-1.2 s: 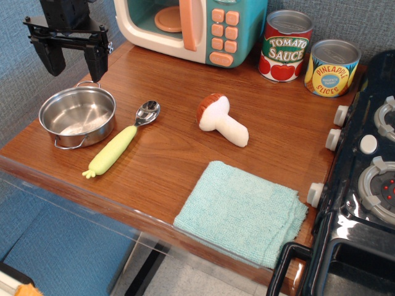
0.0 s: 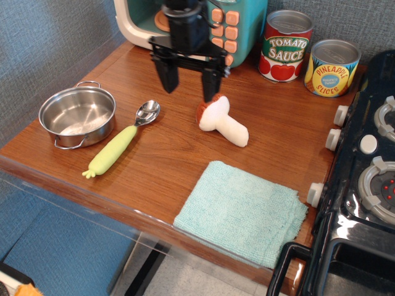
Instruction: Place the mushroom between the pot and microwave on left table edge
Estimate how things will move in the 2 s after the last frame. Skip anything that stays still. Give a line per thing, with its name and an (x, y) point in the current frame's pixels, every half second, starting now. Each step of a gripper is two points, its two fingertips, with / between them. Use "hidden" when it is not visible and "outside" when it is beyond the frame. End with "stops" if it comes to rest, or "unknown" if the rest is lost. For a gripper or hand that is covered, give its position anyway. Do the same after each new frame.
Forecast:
plush mushroom with brown cap: (221, 120) (220, 121) (219, 121) (205, 98) (166, 57)
black robot gripper: (170, 92)/(209, 101) (181, 100)/(212, 107) (192, 108)/(215, 113) (182, 88)/(198, 92) (143, 48)/(156, 51)

